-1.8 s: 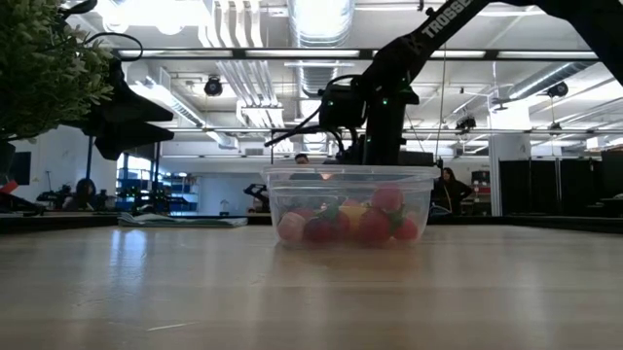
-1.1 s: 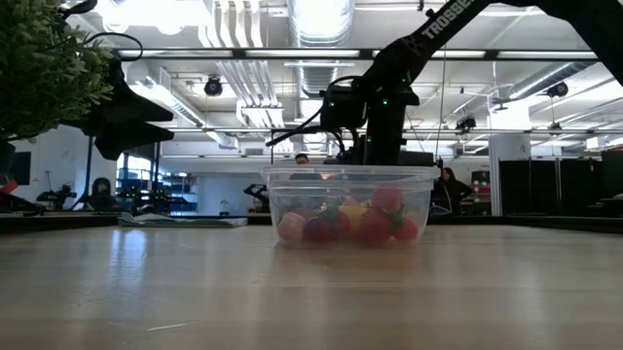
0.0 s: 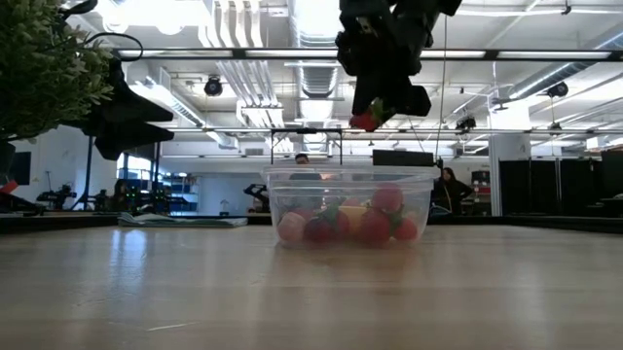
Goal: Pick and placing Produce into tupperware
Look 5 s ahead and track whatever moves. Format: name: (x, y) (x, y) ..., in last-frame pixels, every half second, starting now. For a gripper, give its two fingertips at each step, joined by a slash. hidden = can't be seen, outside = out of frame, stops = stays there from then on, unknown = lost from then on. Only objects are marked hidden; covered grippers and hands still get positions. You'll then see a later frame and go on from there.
red strawberry: (365, 119) (397, 204) stops
robot's right gripper: (359, 114)/(370, 128) (332, 124)/(353, 139) (362, 174)/(375, 177) (371, 202)/(376, 197) (371, 205)/(376, 204) (362, 215)/(368, 217) (356, 217)/(363, 217) (356, 224)/(365, 223) (355, 227)/(364, 226) (367, 217)/(374, 218) (344, 143)/(353, 153)

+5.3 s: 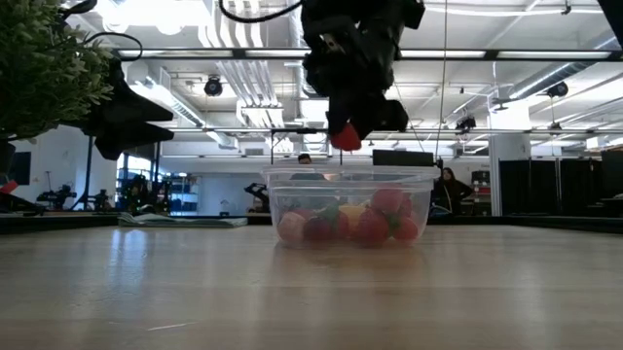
red strawberry: (397, 205) (400, 211) (403, 216) stops
red strawberry: (346, 137) (340, 162) (334, 187) (330, 203) stops
dark blackberry: hidden hidden hidden hidden hidden hidden (322, 152) (334, 141) (355, 176) (363, 204) (363, 204)
robot's right gripper: (337, 132)/(349, 145) (332, 138)/(355, 154) (345, 180)/(370, 185) (333, 210)/(357, 215) (331, 222)/(352, 225) (338, 223)/(350, 225) (334, 212)/(344, 214) (330, 111)/(338, 121) (339, 168)/(355, 175) (359, 149)/(384, 153) (412, 189)/(432, 186)

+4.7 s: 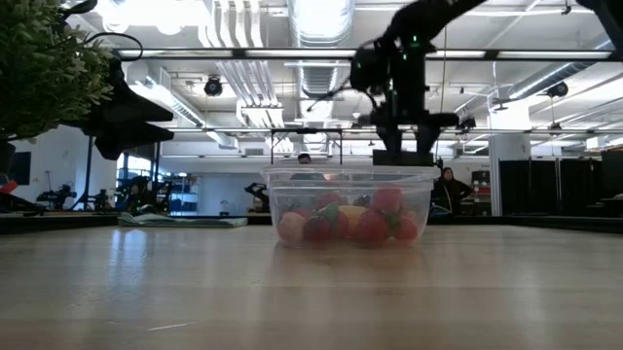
pink lychee: hidden hidden hidden hidden hidden hidden (380, 165) (355, 165) (354, 197) stops
robot's right gripper: (396, 166)/(418, 165) (415, 205)/(434, 202) (405, 211)/(423, 209) (404, 219)/(422, 218) (407, 222)/(422, 220) (409, 215)/(420, 214) (372, 148)/(383, 155) (349, 151)/(365, 160) (343, 152)/(372, 163) (381, 179)/(405, 179) (386, 204)/(409, 204)

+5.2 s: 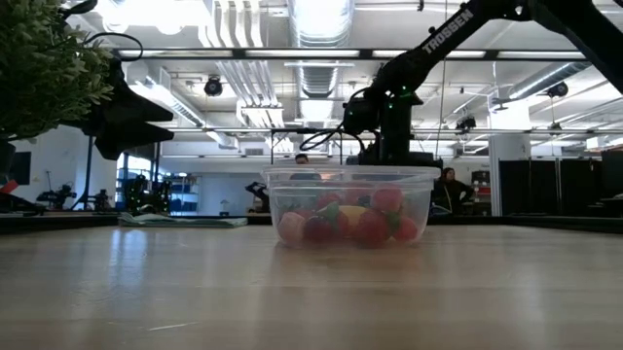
pink lychee: hidden hidden hidden hidden hidden (365, 159) (343, 169) (325, 195) (311, 203) stops
robot's right gripper: (381, 208)/(403, 208) (386, 215)/(407, 215) (386, 223)/(406, 222) (389, 223)/(402, 222) (382, 212)/(394, 212) (357, 137)/(368, 147) (350, 141)/(368, 152) (323, 101)/(354, 126) outside/(373, 28) outside outside

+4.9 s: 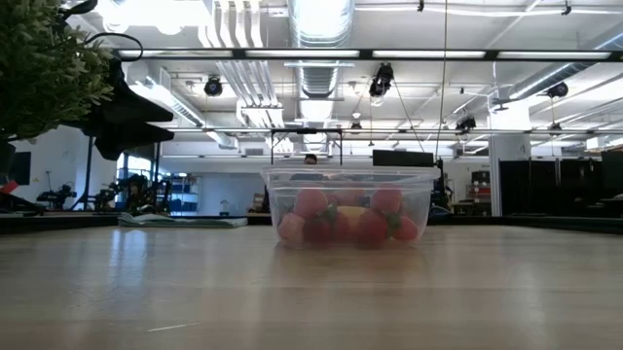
robot's right gripper: outside outside outside/(469, 28) (514, 0)/(483, 54) (524, 40)/(500, 85) (533, 68)/(507, 109) (539, 103)/(529, 148) stops

